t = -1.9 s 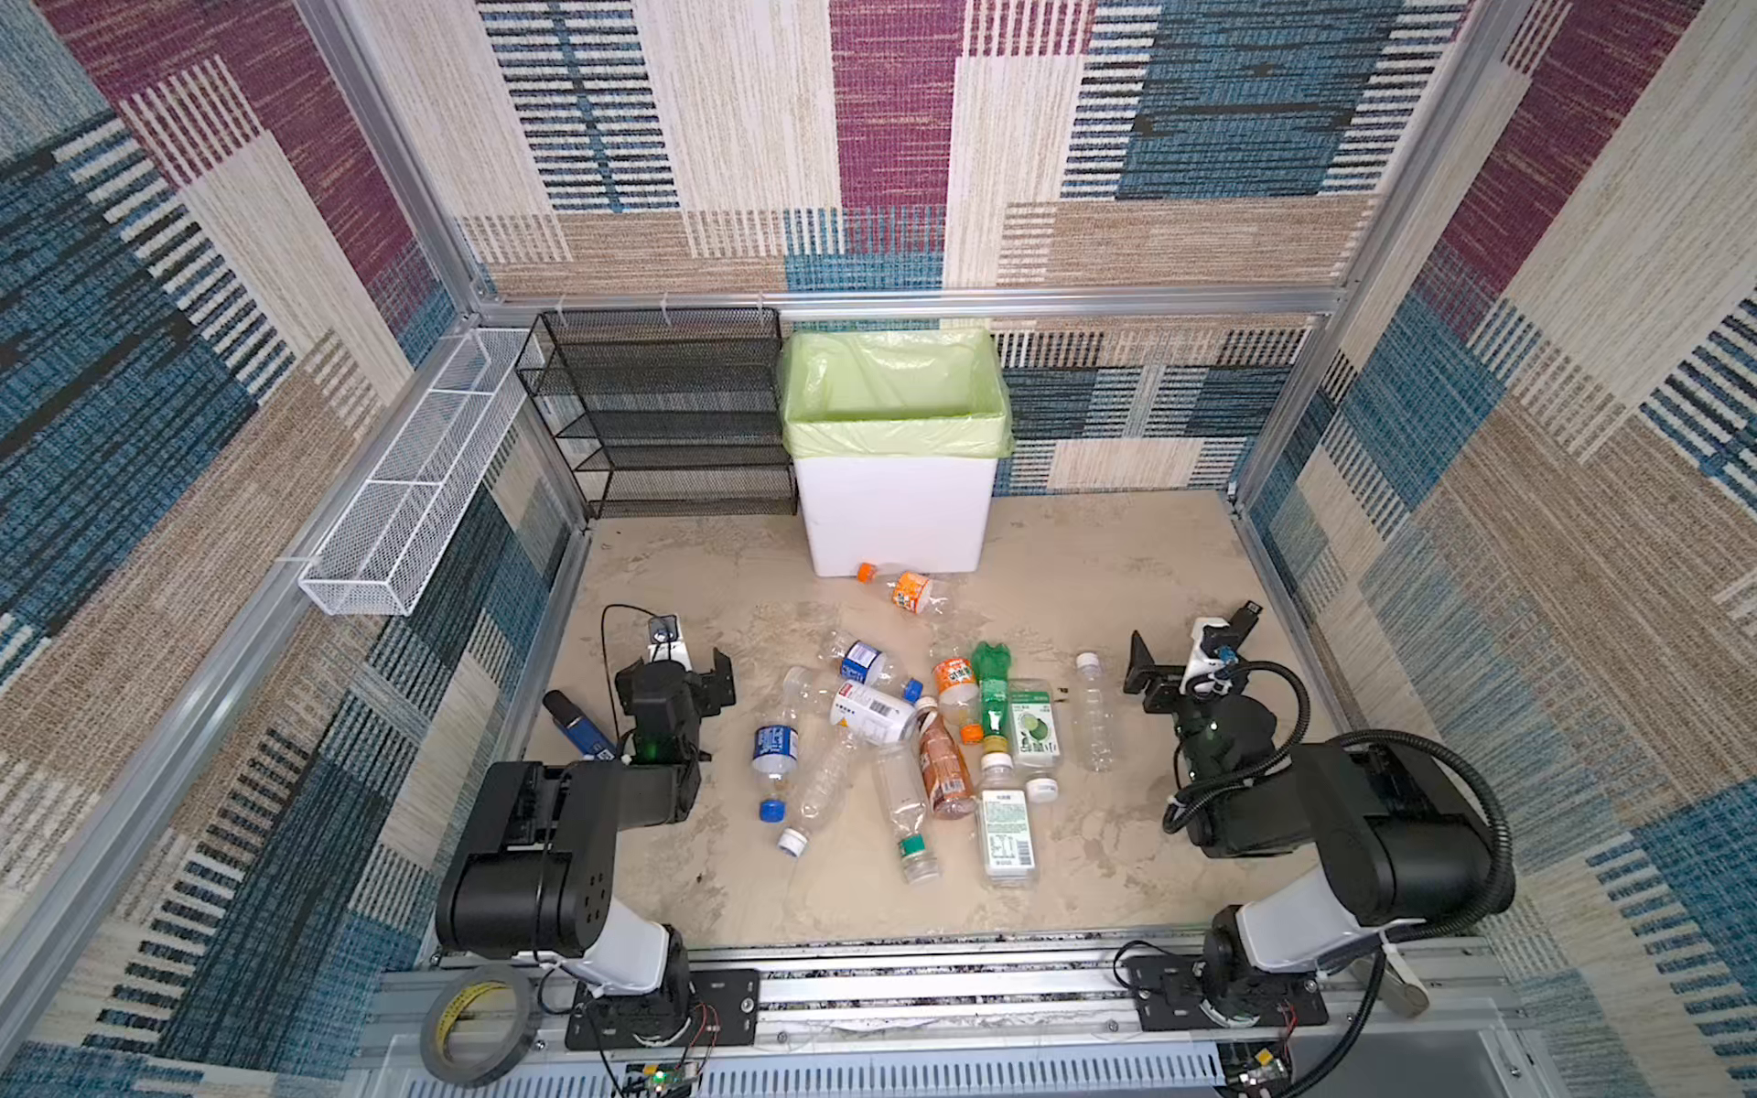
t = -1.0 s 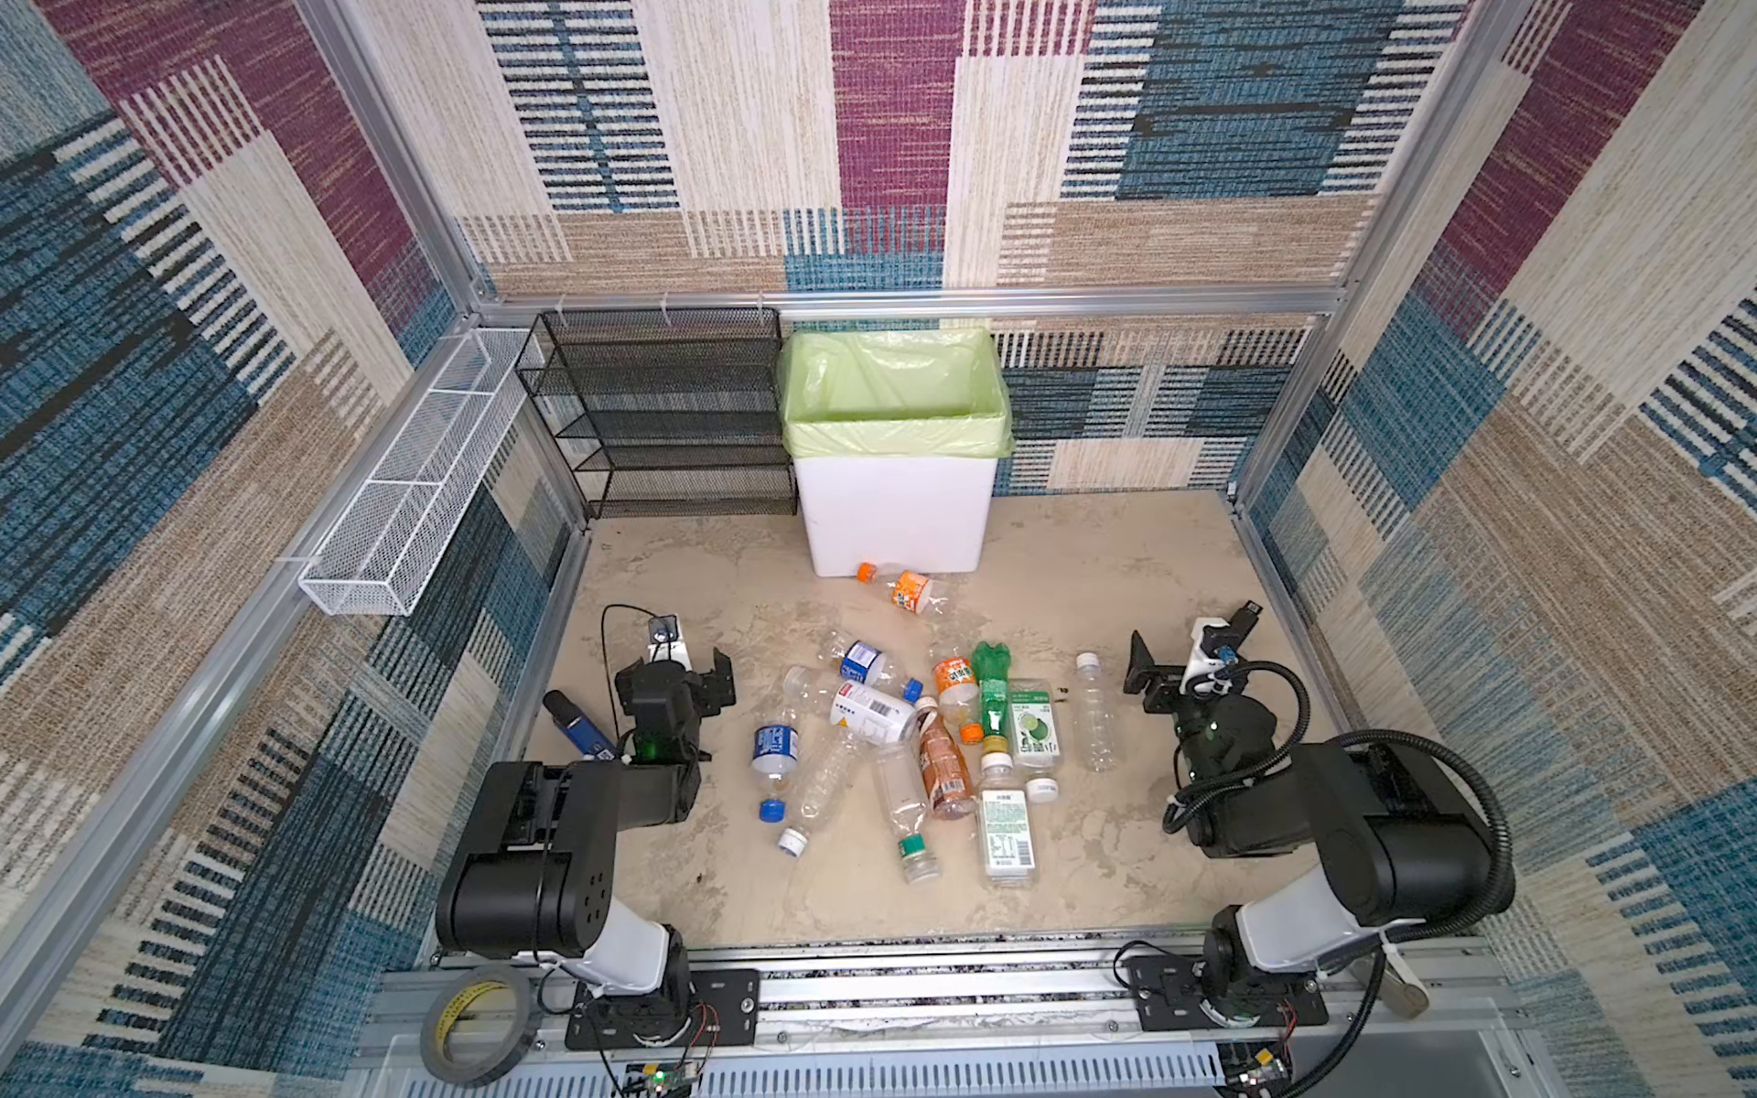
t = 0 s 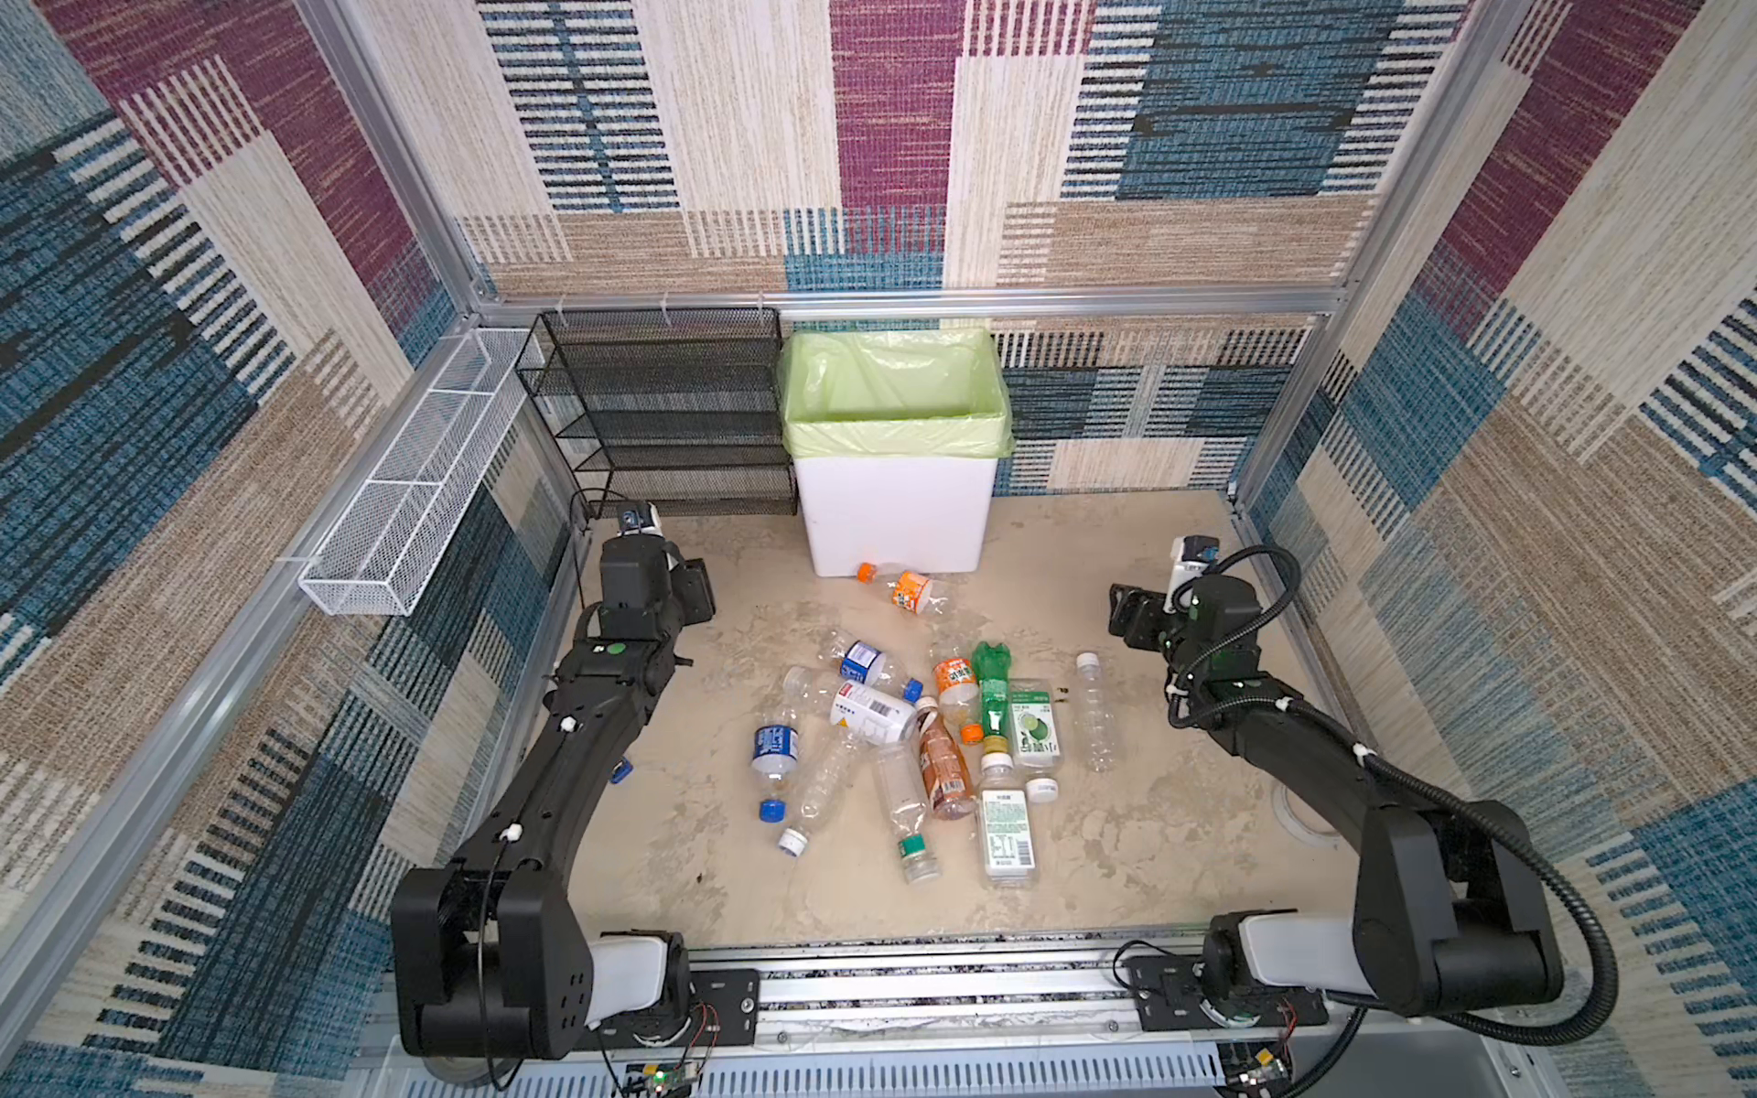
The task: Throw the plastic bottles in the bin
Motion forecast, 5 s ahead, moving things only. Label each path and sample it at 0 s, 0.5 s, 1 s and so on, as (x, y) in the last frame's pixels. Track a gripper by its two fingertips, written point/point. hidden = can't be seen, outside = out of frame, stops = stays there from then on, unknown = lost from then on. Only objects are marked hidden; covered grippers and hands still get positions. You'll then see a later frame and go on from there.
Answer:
clear bottle with white-blue cap: (1095, 711) (1095, 711) (1095, 711) (1095, 698) (1107, 605) (1147, 469) (1086, 264) hidden hidden hidden hidden
left gripper: (700, 560)/(640, 560) (734, 588)/(676, 588) (739, 592)/(681, 592) (742, 594)/(685, 594) (747, 602)/(688, 602) (757, 611)/(694, 611) (761, 631)/(695, 631) (754, 644)/(691, 644) (750, 655)/(687, 655) (767, 683)/(707, 683) (791, 715)/(736, 715)
right gripper: (1115, 587)/(1172, 587) (1086, 657)/(1139, 657) (1076, 684)/(1125, 682) (1073, 689)/(1117, 686) (1082, 605)/(1131, 604) (1109, 480)/(1179, 486) (1044, 287)/(1123, 283) (974, 262)/(1041, 247) (990, 301)/(1055, 285) (1013, 409)/(1076, 398) (1032, 544)/(1091, 540)

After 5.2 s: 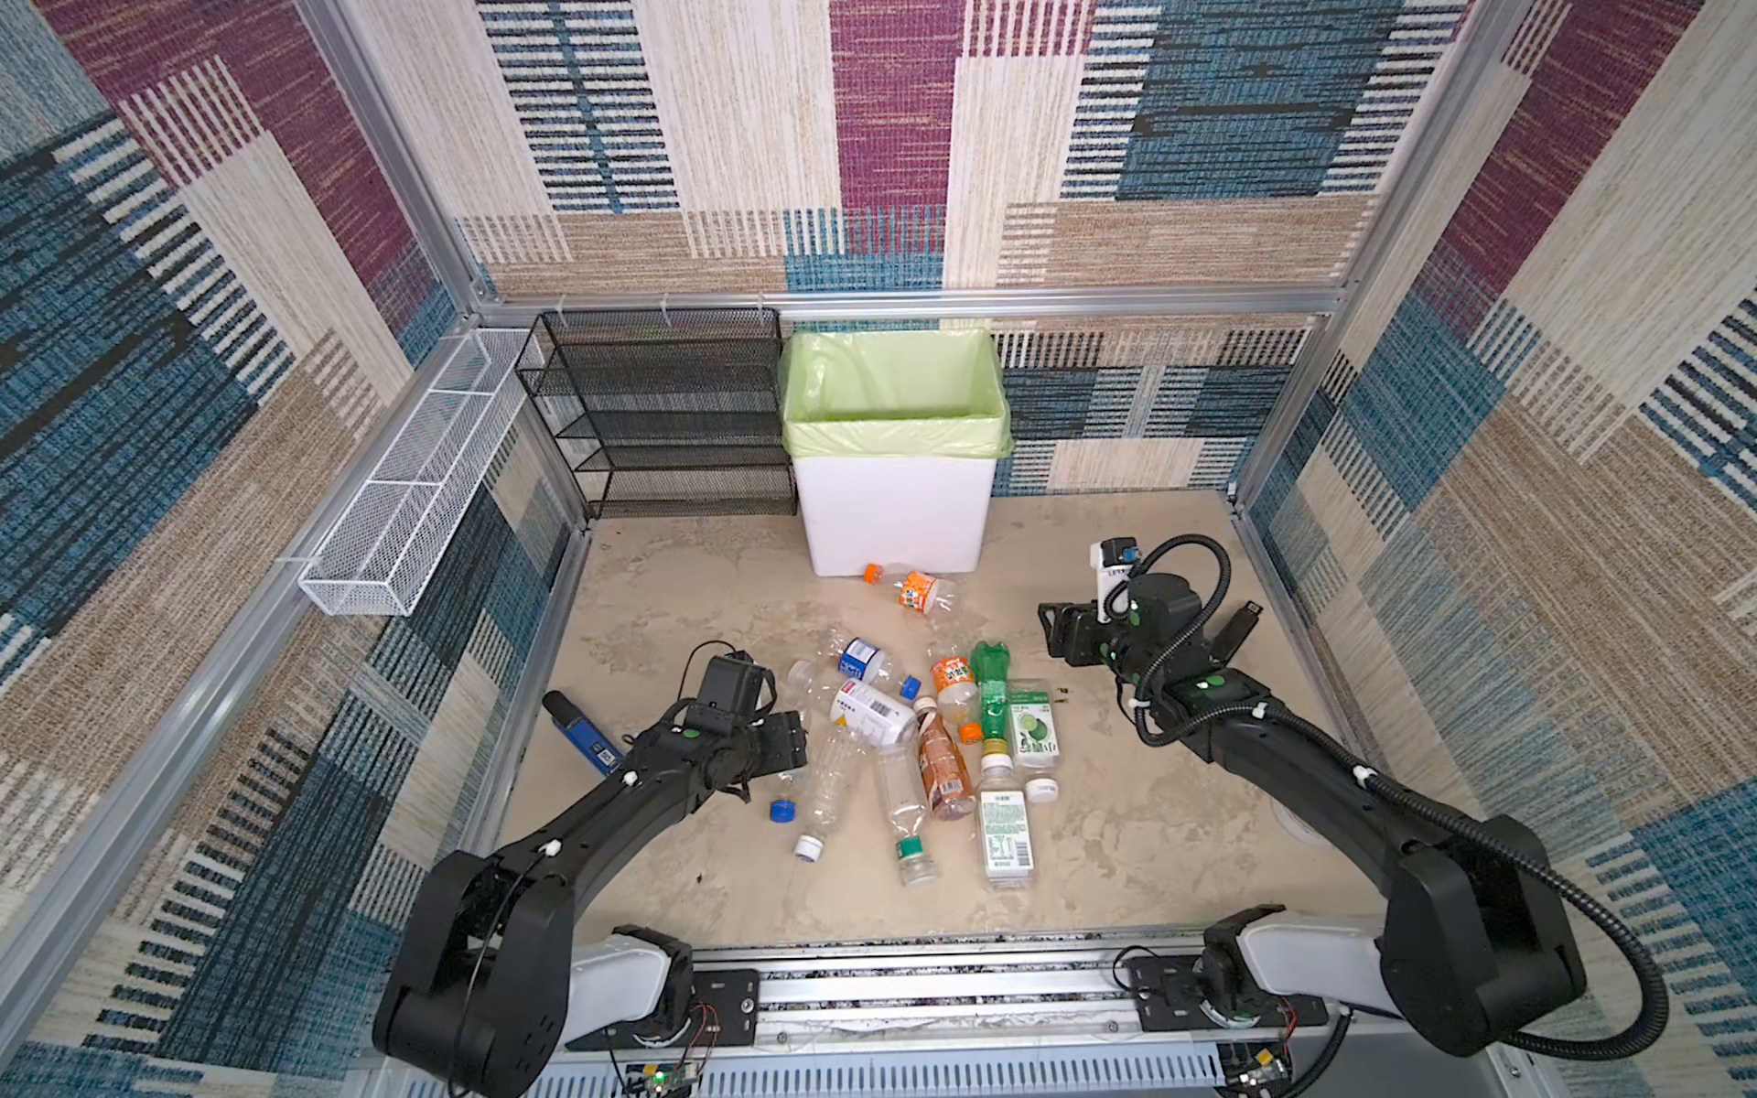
blue-label water bottle: (780, 752) (776, 744) (760, 705) (751, 547) (814, 391) (878, 310) hidden hidden hidden hidden hidden
lime-label bottle with white cap: (1035, 736) (1035, 736) (1035, 736) (1035, 736) (1035, 736) (1035, 736) (1035, 736) (1035, 736) (1037, 735) (1047, 711) (1068, 618)
left gripper: (802, 730)/(750, 730) (796, 728)/(751, 728) (785, 689)/(738, 689) (791, 540)/(724, 548) (852, 366)/(781, 372) (887, 314)/(823, 314) (841, 446)/(780, 446) (799, 561)/(744, 561) (799, 574)/(744, 574) stops
right gripper: (1040, 607)/(1098, 607) (1038, 611)/(1096, 611) (1038, 623)/(1095, 623) (1039, 626)/(1096, 626) (1042, 619)/(1099, 619) (1045, 626)/(1102, 625) (1044, 653)/(1099, 651) (1022, 707)/(1071, 702) (1015, 724)/(1061, 721) (1025, 704)/(1070, 702) (1040, 616)/(1095, 615)

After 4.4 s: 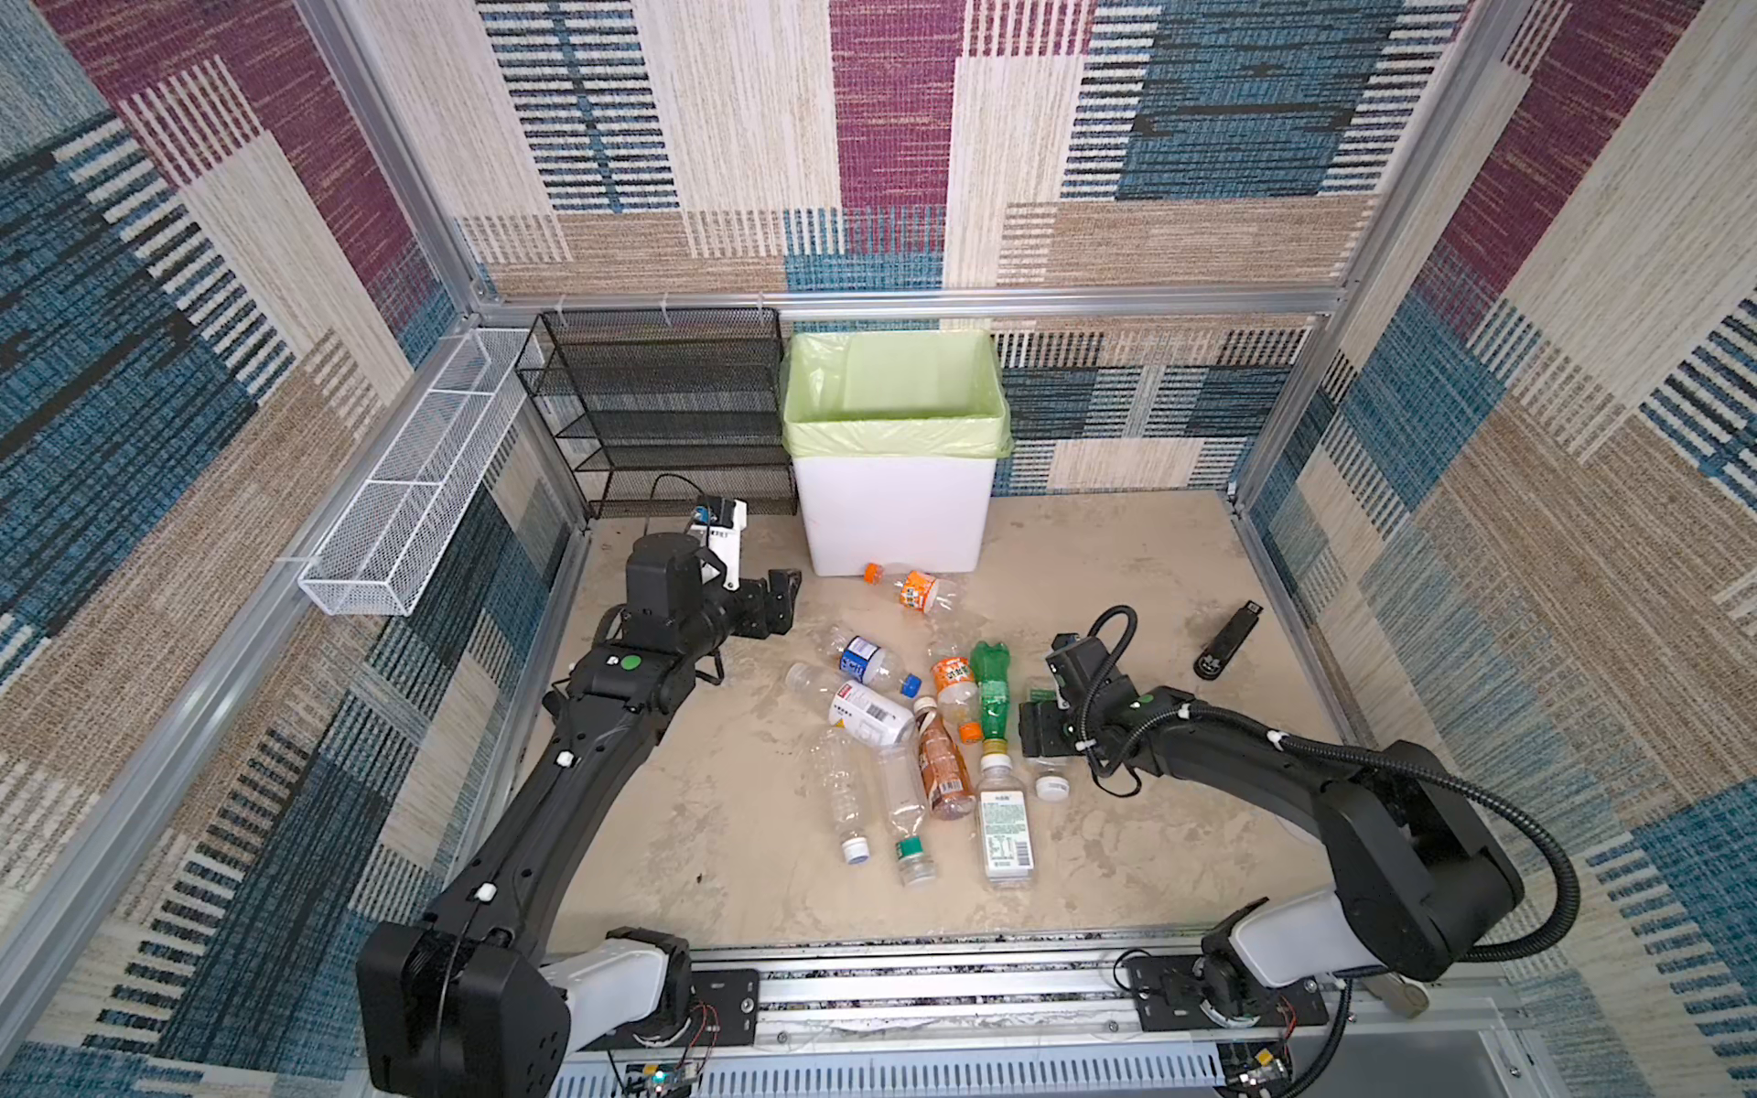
lime-label bottle with white cap: (1043, 730) (1064, 636) (1084, 543) (1137, 427) (1011, 408) (865, 601) (769, 629) stops
green bottle with yellow cap: (991, 692) (991, 692) (991, 692) (991, 692) (991, 692) (1072, 704) (1241, 738) stops
bottle with white and yellow label: (857, 703) (857, 703) (857, 703) (857, 703) (857, 703) (837, 720) (807, 749) (799, 744) stops
orange-label bottle: (953, 684) (953, 684) (953, 684) (953, 684) (953, 684) (976, 700) (1007, 714) stops
orange-label bottle: (914, 587) (914, 587) (914, 587) (914, 587) (914, 587) (921, 583) (939, 576) (950, 590) stops
clear bottle with white cap: (843, 791) (843, 791) (843, 791) (843, 791) (843, 791) (836, 825) (859, 917) (878, 898) stops
left gripper: (799, 574)/(744, 574) (799, 576)/(743, 576) (799, 578)/(742, 578) (796, 597)/(732, 597) (788, 612)/(723, 612) (784, 627)/(719, 627) (793, 645)/(733, 645) (807, 653)/(747, 653) (824, 722)/(774, 705) (861, 804)/(816, 783) (882, 862)/(843, 834)
right gripper: (1021, 722)/(1065, 719) (1037, 634)/(1090, 632) (1053, 546)/(1115, 545) (1093, 436)/(1179, 429) (1020, 301)/(1109, 270) (1007, 281)/(1086, 248) (1046, 436)/(1109, 434) (1169, 590)/(1219, 587) (1087, 667)/(1137, 662) (1166, 702)/(1212, 689) (1194, 699)/(1238, 689)

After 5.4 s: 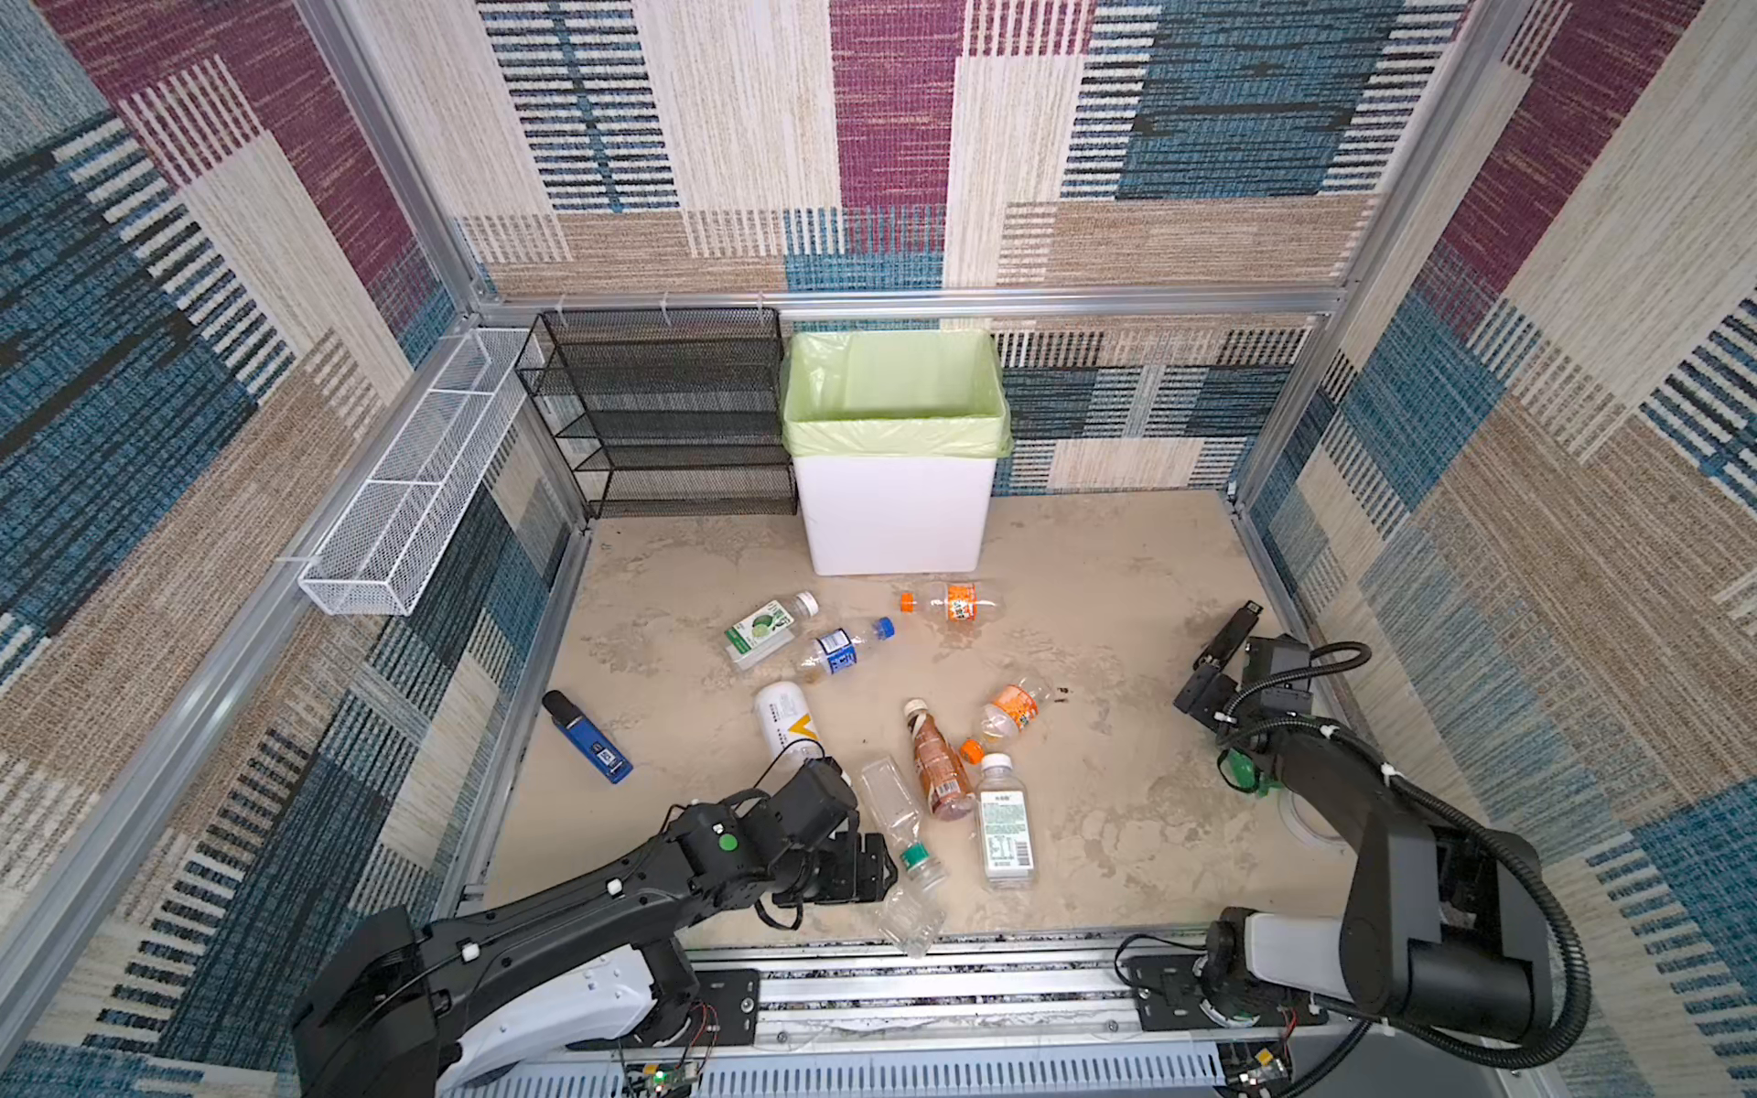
green bottle with yellow cap: (1233, 738) (1186, 749) (1191, 749) (1191, 749) (1162, 581) (1133, 412) (1106, 281) (1091, 296) (1081, 292) (1066, 280) (981, 253)
Pepsi bottle with blue cap: (840, 648) (843, 648) (846, 653) (854, 662) (862, 675) (869, 689) stops
clear bottle with white cap: (881, 898) (878, 903) (878, 903) (878, 903) (878, 903) (878, 903) (878, 903) (875, 897) (857, 865) (852, 855) (849, 851)
left gripper: (895, 873)/(857, 843) (895, 840)/(857, 818) (889, 813)/(851, 788) (895, 793)/(854, 771) (919, 858)/(890, 818) (942, 923)/(926, 865) (972, 989)/(967, 917) (1008, 1039)/(1005, 966) (969, 1003)/(966, 936) (954, 900)/(934, 838) (889, 790)/(842, 769)
right gripper: (1181, 697)/(1224, 689) (1153, 703)/(1200, 697) (1172, 711)/(1216, 703) (1167, 738)/(1211, 730) (1135, 580)/(1192, 570) (1104, 421)/(1173, 411) (1076, 297)/(1155, 286) (1061, 309)/(1137, 298) (1051, 305)/(1125, 294) (1036, 296)/(1107, 285) (955, 267)/(1018, 250)

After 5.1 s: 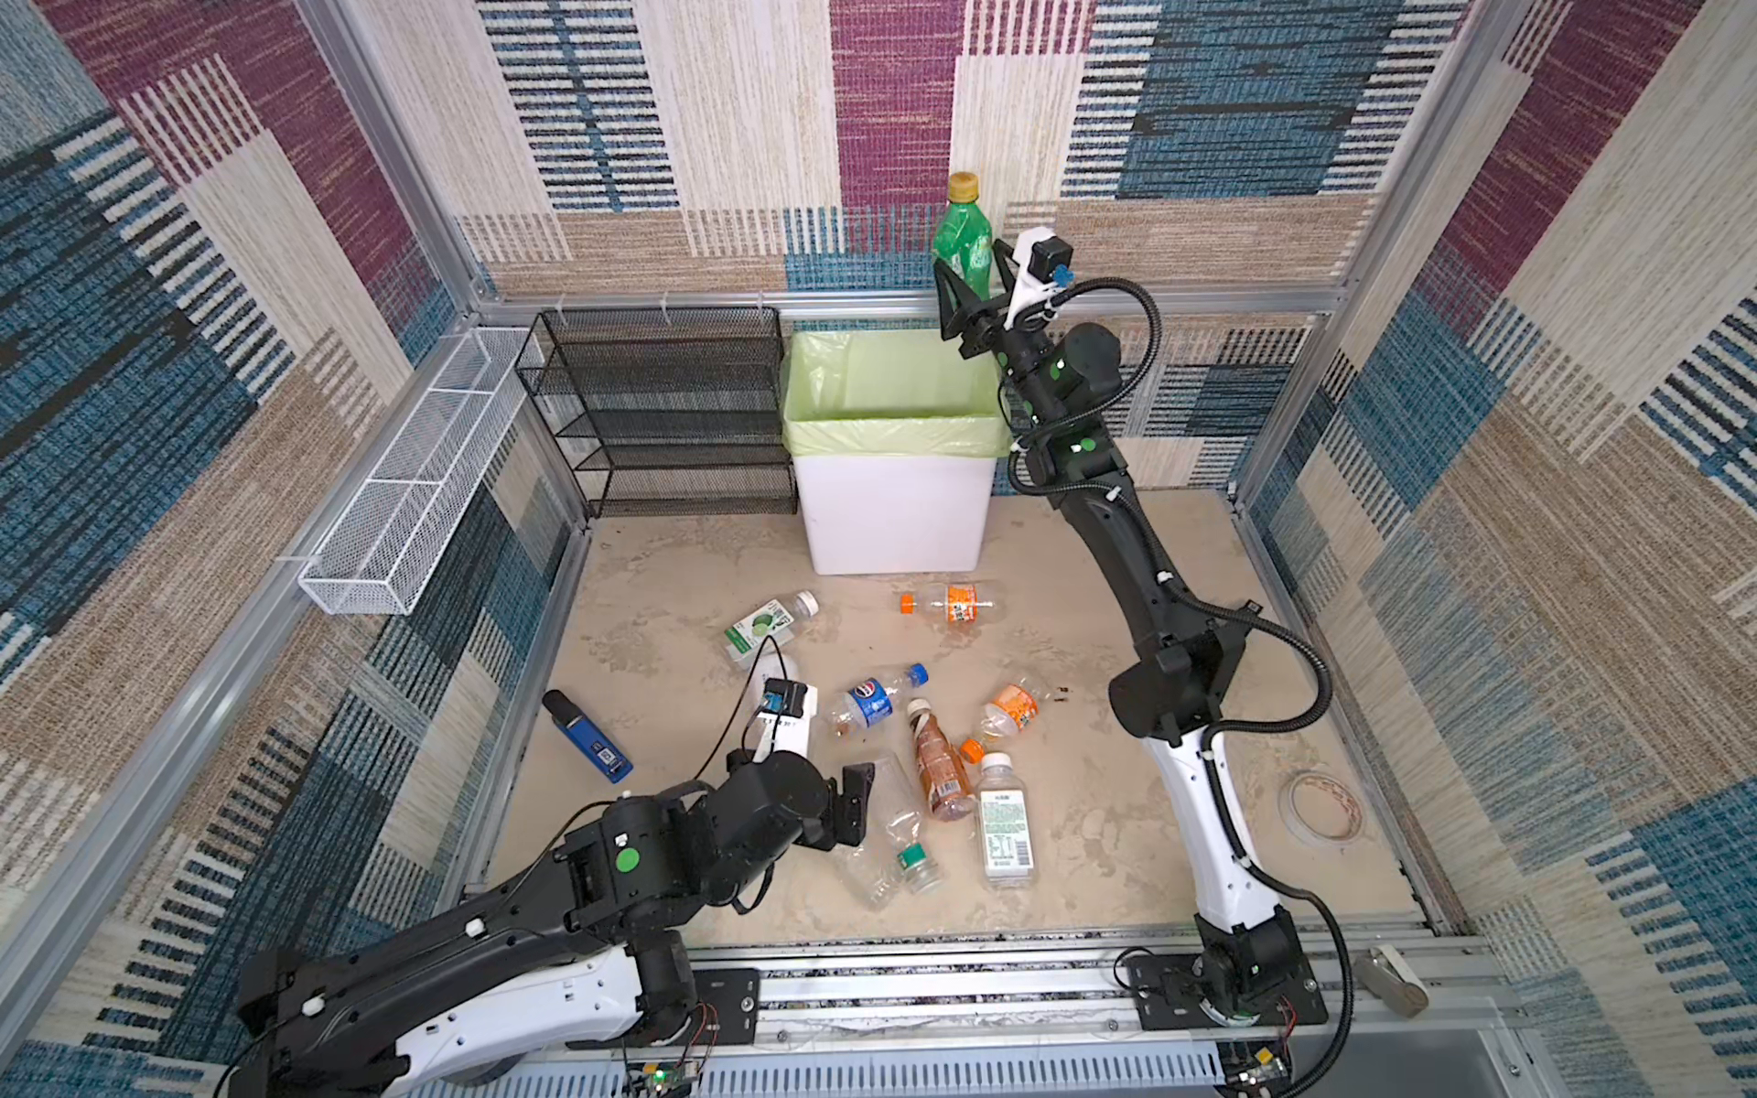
bottle with white and yellow label: (782, 716) (782, 716) (783, 716) (785, 716) (788, 716) (785, 689) (785, 578) (796, 486) hidden hidden hidden
left gripper: (873, 769)/(821, 758) (851, 748)/(798, 737) (831, 718)/(776, 708) (821, 703)/(769, 694) (815, 703)/(766, 703) (807, 675)/(760, 675) (816, 572)/(751, 578) (857, 458)/(783, 468) (905, 374)/(847, 375) (844, 337)/(765, 339) (804, 517)/(735, 517)
right gripper: (936, 261)/(997, 242) (979, 227)/(1055, 208) (1017, 311)/(1093, 297) (1035, 554)/(1093, 552) (1032, 582)/(1090, 579) (1027, 582)/(1084, 579) (1039, 585)/(1098, 582) (1051, 583)/(1112, 580) (1056, 584)/(1119, 582) (1044, 609)/(1103, 606) (1027, 681)/(1076, 674)

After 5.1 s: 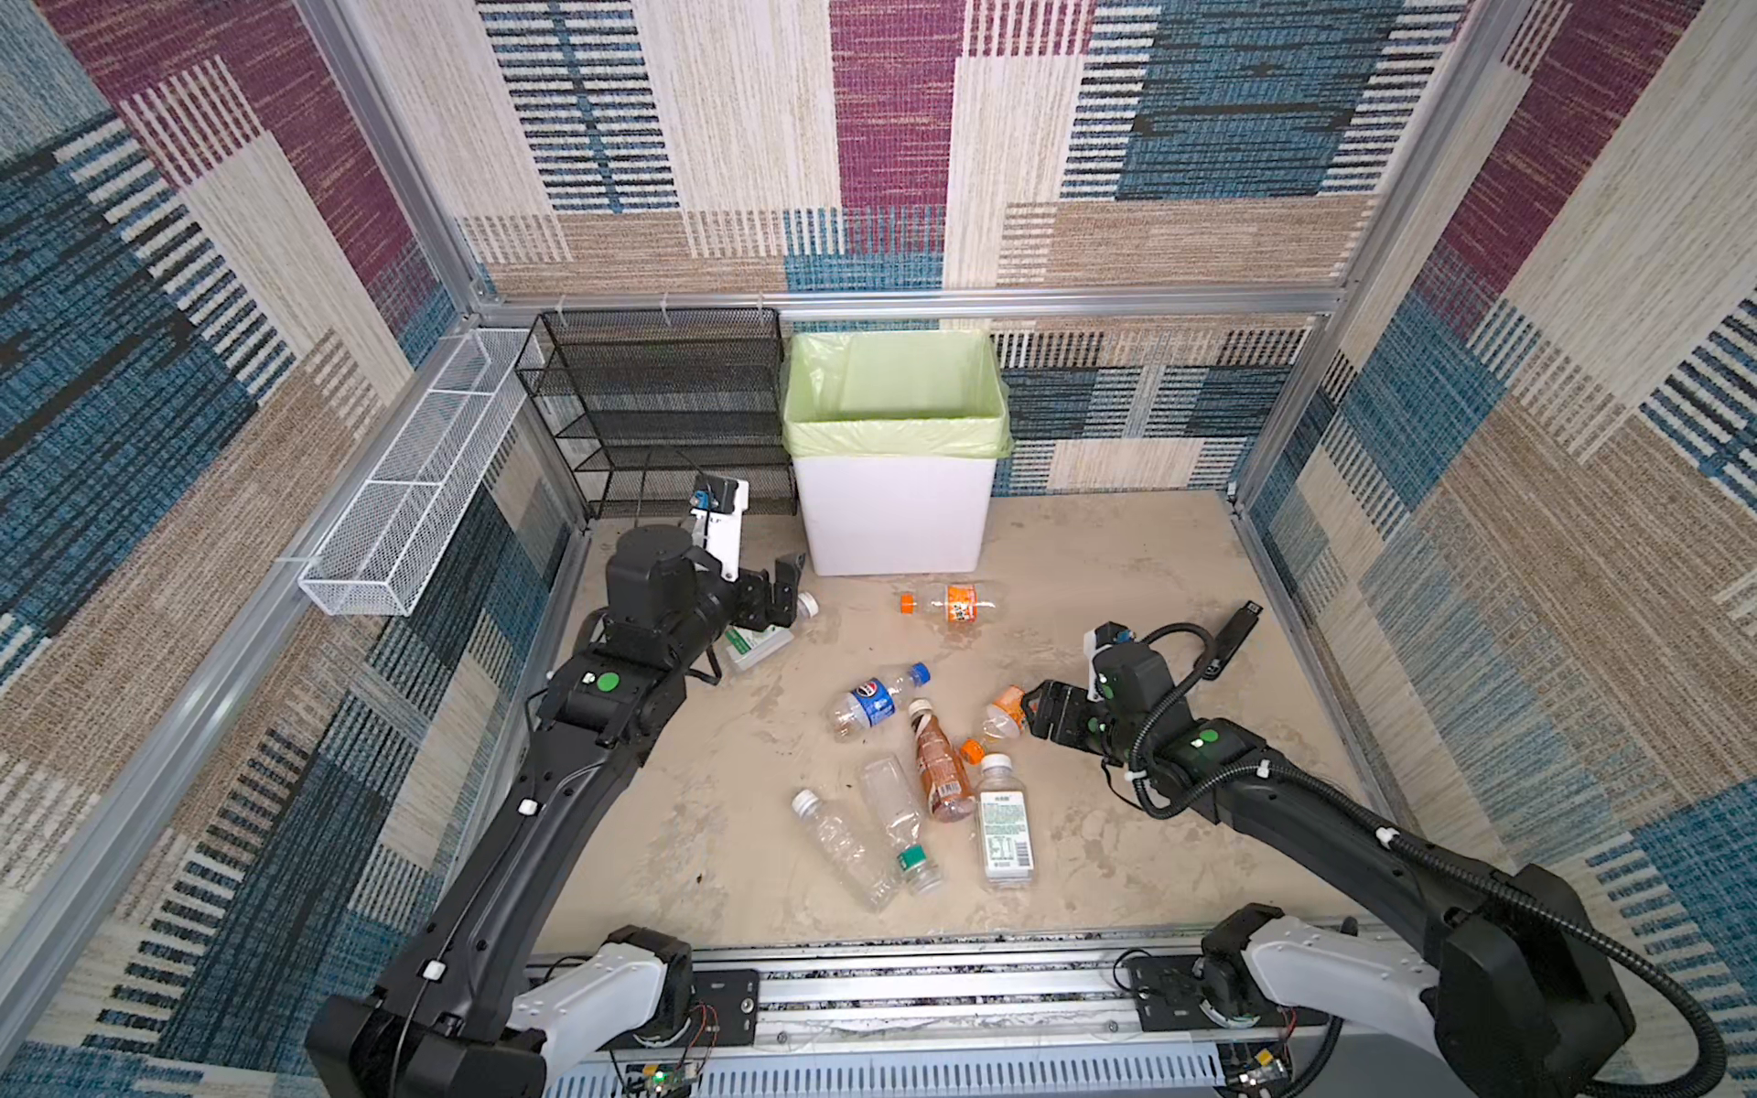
orange-label bottle: (1007, 714) (1007, 714) (1003, 694) (998, 675) (995, 664) (997, 666) (1006, 652) (1054, 591) (1149, 482) (1096, 422) (931, 407)
left gripper: (799, 563)/(733, 563) (813, 593)/(752, 587) (814, 594)/(754, 589) (815, 596)/(755, 590) (815, 596)/(755, 590) (815, 596)/(755, 590) (815, 596)/(755, 590) (820, 601)/(760, 595) (819, 612)/(757, 607) (814, 622)/(751, 616) (811, 629)/(748, 623)
right gripper: (1024, 697)/(1071, 689) (999, 700)/(1038, 689) (1002, 682)/(1039, 669) (1002, 662)/(1038, 649) (986, 645)/(1024, 638) (982, 652)/(1019, 647) (993, 639)/(1030, 633) (1037, 573)/(1085, 574) (1120, 476)/(1188, 485) (1113, 409)/(1189, 410) (1038, 364)/(1113, 347)

